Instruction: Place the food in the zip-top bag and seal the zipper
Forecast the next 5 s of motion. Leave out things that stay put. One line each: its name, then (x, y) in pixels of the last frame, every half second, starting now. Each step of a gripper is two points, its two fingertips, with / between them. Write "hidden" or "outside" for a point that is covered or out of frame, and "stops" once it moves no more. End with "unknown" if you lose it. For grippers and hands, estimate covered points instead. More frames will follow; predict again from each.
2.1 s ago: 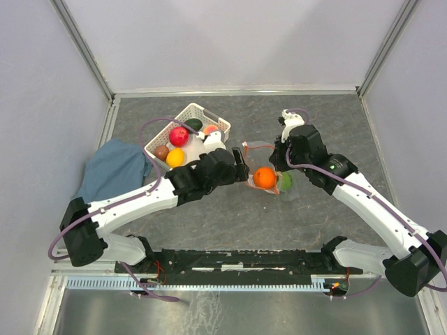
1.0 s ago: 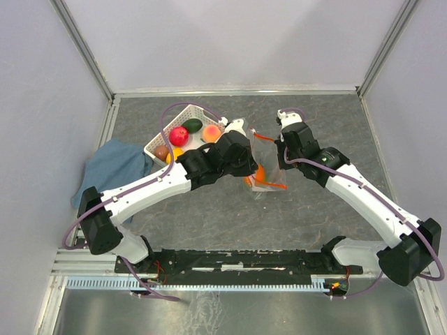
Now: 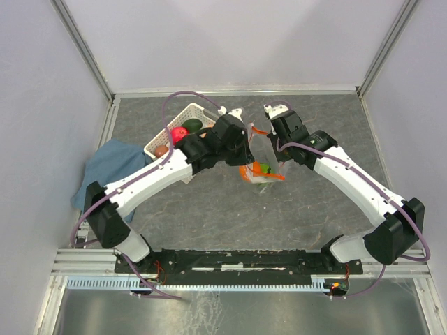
clear zip-top bag with orange zipper: (262, 159) (259, 162) (258, 165) (268, 161) (275, 159) (280, 160) stops
orange: (249, 171) (245, 170) (241, 169) (261, 162) (272, 159) stops
small green toy watermelon: (262, 174) (259, 181) (257, 187) (273, 180) (283, 176) (287, 176) stops
robot's left gripper: (253, 160)/(253, 160) (252, 154)/(252, 154) (248, 156)/(248, 156) (245, 150)/(245, 150) (239, 153)/(254, 152) (216, 151)/(240, 147) (176, 152)/(199, 145) (164, 153)/(186, 148) (164, 157)/(185, 155) (169, 162)/(188, 160) (171, 159)/(187, 157)
robot's right gripper: (281, 152)/(281, 152) (277, 155)/(277, 155) (280, 156)/(280, 156) (292, 146)/(292, 146) (292, 147)/(292, 147) (295, 145)/(295, 145) (294, 146)/(294, 146) (296, 146)/(296, 146) (297, 146)/(297, 146) (295, 147)/(295, 147) (293, 148)/(293, 148)

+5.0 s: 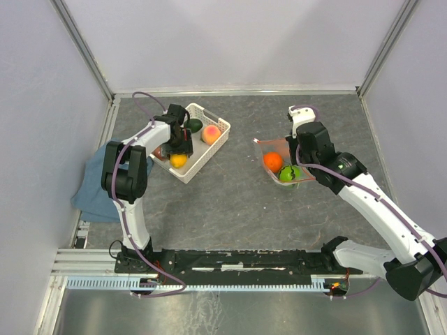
yellow lemon: (178, 159) (179, 160) (192, 145) (222, 138) (248, 150) (263, 161) hidden hidden (267, 166) (269, 180) (269, 180)
robot's left gripper: (171, 159)/(188, 157) (172, 160)/(187, 157) (187, 141)/(204, 141) (219, 138)/(235, 145) (251, 146)/(264, 162) (268, 153)/(278, 172) (264, 153)/(274, 170) (258, 149)/(271, 163) (260, 149)/(274, 164) (255, 147)/(272, 164) (234, 160)/(254, 169)
robot's right gripper: (294, 148)/(294, 148) (293, 148)/(293, 148) (293, 149)/(293, 149) (289, 150)/(289, 150) (281, 152)/(281, 152) (276, 154)/(276, 154) stops

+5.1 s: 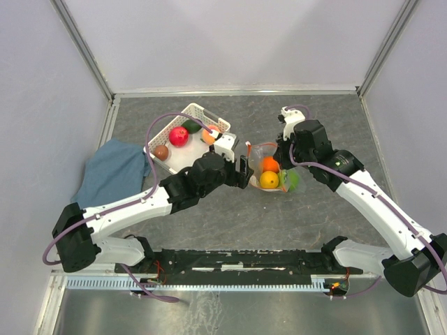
clear zip-top bag with orange zipper: (275, 168) (274, 166) (271, 163) (267, 162) (263, 162) (266, 161) (273, 163) (279, 163) stops
orange: (270, 165) (270, 164) hidden hidden (252, 161) (259, 159) (268, 158) (271, 158) (268, 159) stops
small green toy watermelon: (288, 180) (287, 180) (269, 182) (263, 184) (267, 184) (273, 183) (286, 181) (295, 178) stops
yellow lemon: (269, 180) (269, 178) (260, 176) (253, 174) (249, 173) (255, 172) (266, 173) (274, 176) stops
robot's left gripper: (234, 163)/(253, 170) (253, 165)/(253, 165) (260, 154)/(260, 154) (252, 158)/(254, 158) (248, 151)/(248, 151) (248, 149)/(248, 149) (240, 148)/(249, 150) (209, 133)/(230, 133) (176, 135)/(199, 129) (168, 144)/(188, 137) (170, 138)/(190, 132)
robot's right gripper: (274, 156)/(274, 156) (276, 154)/(276, 154) (291, 154)/(291, 154) (284, 156)/(284, 156) (279, 153)/(279, 153) (288, 148)/(288, 148) stops

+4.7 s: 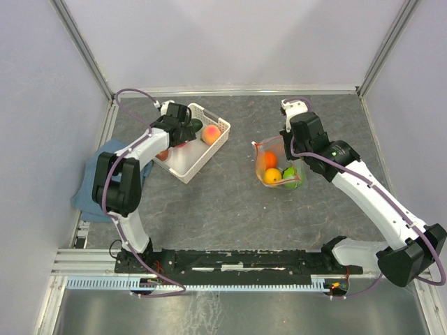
red apple: (180, 137) (181, 137) (180, 137) (198, 142) (219, 148) (239, 153) (263, 158) (269, 160) (271, 167) (270, 178) (270, 179)
robot's left gripper: (168, 145)/(188, 137) (170, 139)/(190, 133) (171, 140)/(189, 136) (177, 142)/(196, 136) (207, 148)/(228, 147) (234, 156)/(253, 161) (258, 159)/(277, 166) (260, 159)/(279, 166) (261, 163)/(282, 170) (258, 163)/(280, 169) (239, 150)/(262, 153)
robot's right gripper: (288, 146)/(288, 146) (287, 146)/(287, 146) (287, 147)/(287, 147) (286, 147)/(286, 147) (285, 149)/(285, 149) (285, 150)/(285, 150) (282, 151)/(282, 151) stops

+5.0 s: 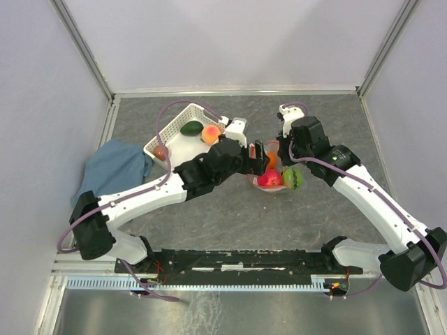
peach: (211, 134) (211, 134) (211, 134) (211, 136) (210, 138) (211, 140) (214, 143) (241, 154) (263, 161) (269, 159) (273, 157)
robot's left gripper: (244, 153)/(268, 158) (206, 135)/(229, 132) (196, 136)/(217, 130) (199, 135)/(219, 130) (202, 140)/(220, 136) (196, 145)/(214, 140) (203, 146)/(221, 140) (230, 152)/(248, 151) (258, 159)/(274, 162) (259, 163)/(277, 165) (266, 163)/(285, 165)

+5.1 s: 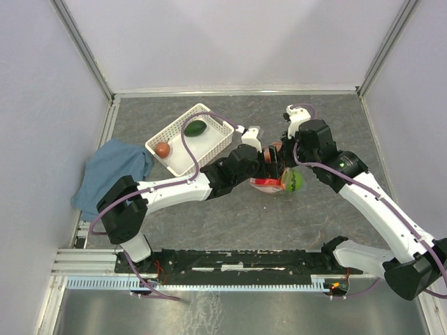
clear zip-top bag with orange zipper: (277, 170) (275, 170) (275, 170) (272, 170) (259, 170) (260, 169) (264, 167) (265, 166) (267, 165) (282, 167) (281, 166)
orange: hidden (266, 161) (266, 162) (266, 162) hidden hidden (250, 158) (255, 159) (258, 156) (267, 160) (265, 160)
small green toy watermelon: (292, 181) (292, 181) (292, 181) (282, 183) (251, 191) (258, 191) (270, 188) (277, 186) (281, 184) (301, 175) (299, 178)
yellow lemon: hidden hidden hidden hidden (231, 180) (239, 181) (250, 178) (255, 177) hidden (278, 178) (276, 177)
red apple: (267, 179) (267, 179) (267, 180) (264, 181) (252, 180) (256, 178) (262, 177) (263, 178) (265, 176) (285, 179) (281, 179)
peach: (273, 157) (276, 165) (276, 165) (271, 166) (257, 168) (261, 166) (268, 163) (271, 162) (275, 161) (284, 161) (282, 161)
robot's left gripper: (266, 164)/(286, 165) (260, 165)/(282, 167) (240, 161)/(263, 163) (249, 175)/(249, 175) (253, 158)/(253, 158) (249, 163)/(249, 163) (238, 158)/(238, 158) (242, 162)/(242, 162) (239, 157)/(239, 157) (229, 154)/(243, 154) (193, 142)/(215, 138)
robot's right gripper: (278, 153)/(278, 153) (277, 154)/(277, 154) (277, 154)/(277, 154) (279, 154)/(279, 154) (284, 156)/(284, 156) (280, 158)/(280, 158) (287, 147)/(287, 147) (283, 151)/(283, 151) (291, 146)/(291, 146) (288, 146)/(288, 146) (287, 146)/(287, 146)

